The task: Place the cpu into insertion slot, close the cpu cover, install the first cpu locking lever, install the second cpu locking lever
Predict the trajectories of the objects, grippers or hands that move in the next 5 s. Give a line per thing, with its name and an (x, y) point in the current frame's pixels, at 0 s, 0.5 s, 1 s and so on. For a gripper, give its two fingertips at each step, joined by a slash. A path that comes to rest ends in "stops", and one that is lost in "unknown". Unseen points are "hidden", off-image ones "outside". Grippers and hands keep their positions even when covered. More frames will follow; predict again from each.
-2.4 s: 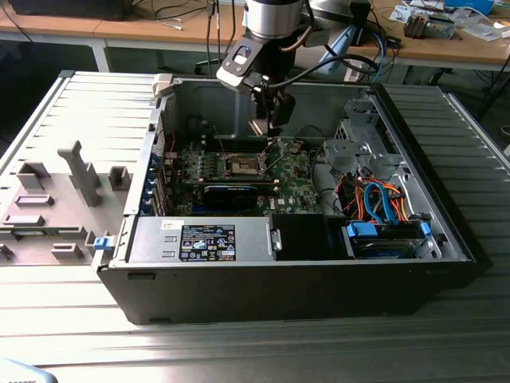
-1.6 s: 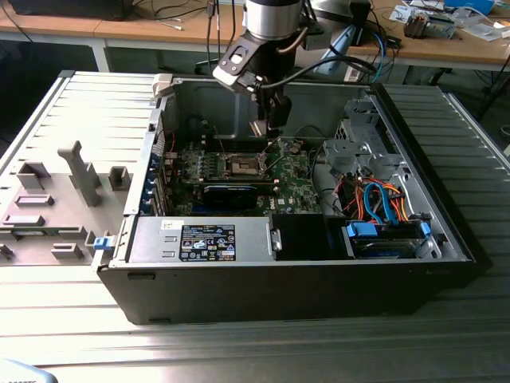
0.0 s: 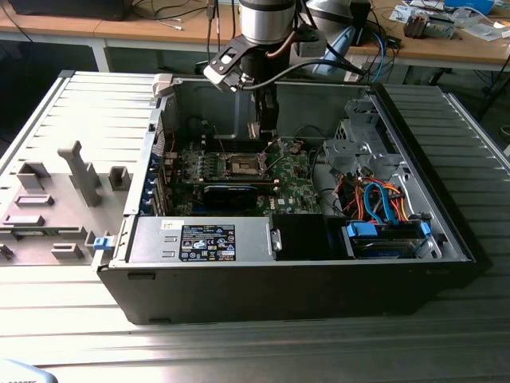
square silver CPU chip: (260, 130) (257, 131) (254, 133) (250, 137) (247, 142) (246, 147) (245, 152) (243, 158) (243, 160) stops
gripper: (265, 141)/(262, 125) (260, 142)/(257, 126) (257, 143)/(255, 128) (252, 148)/(251, 133) (251, 152)/(249, 137) (250, 158)/(248, 143) (249, 162)/(247, 147) (247, 167)/(245, 152) (246, 169)/(245, 154) (246, 172)/(245, 156) (246, 173)/(245, 158)

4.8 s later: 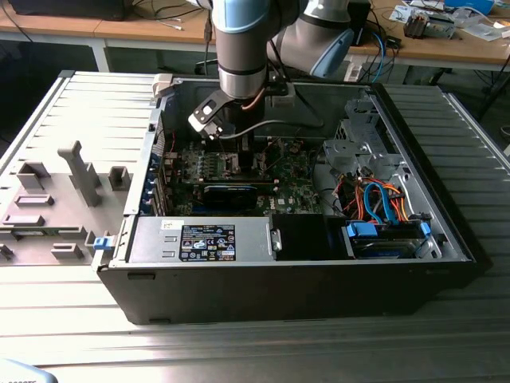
gripper: (246, 173)/(245, 158) (246, 174)/(245, 159) (246, 175)/(245, 160) (246, 175)/(245, 160) (246, 175)/(245, 160) (246, 175)/(245, 160) (246, 177)/(245, 157) (246, 173)/(245, 153) (246, 169)/(245, 154) (246, 164)/(245, 158) (246, 161)/(246, 161)

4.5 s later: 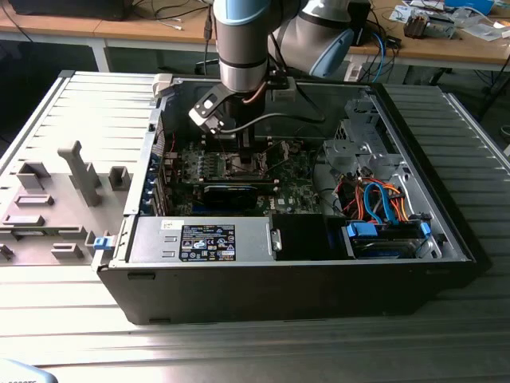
gripper: (246, 164)/(245, 158) (246, 161)/(246, 161) (243, 163)/(243, 162) (244, 161)/(244, 161) (245, 156)/(245, 156) (246, 150)/(246, 150) (246, 146)/(246, 146) (246, 142)/(246, 142) (246, 140)/(246, 140) (257, 141)/(257, 141) (277, 143)/(277, 143)

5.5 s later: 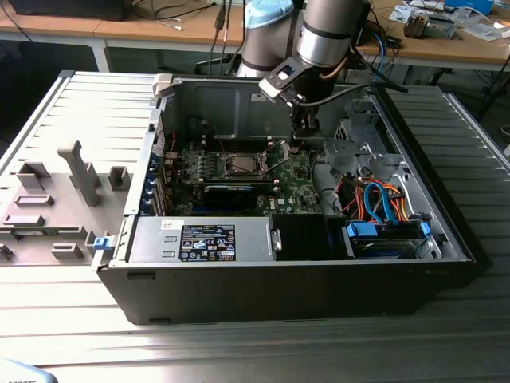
metal CPU socket cover: (275, 157) (275, 157) (275, 157) (269, 158) (259, 160) (250, 162) (244, 164) stops
gripper: (295, 146)/(295, 146) (304, 149)/(304, 148) (299, 151)/(299, 150) (286, 151)/(286, 150) (276, 151)/(276, 150) (265, 151)/(265, 150) (253, 150)/(253, 150) (241, 153)/(241, 153) (239, 157)/(239, 156) (237, 161)/(237, 161) (235, 165)/(235, 165)

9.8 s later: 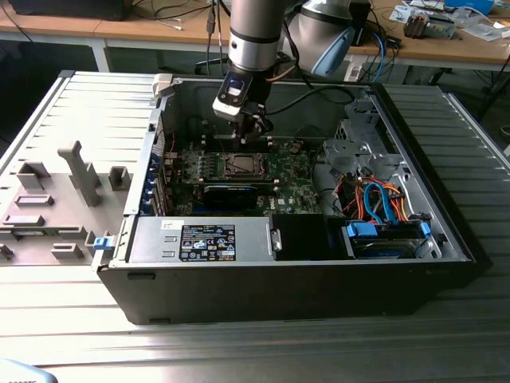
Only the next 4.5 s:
gripper: (241, 151)/(241, 151) (242, 152)/(241, 151) (242, 151)/(241, 150) (242, 150)/(241, 150) (242, 150)/(241, 150) (241, 150)/(241, 150) (241, 150)/(241, 150) (241, 151)/(241, 151) (240, 151)/(240, 151) (231, 151)/(230, 151)

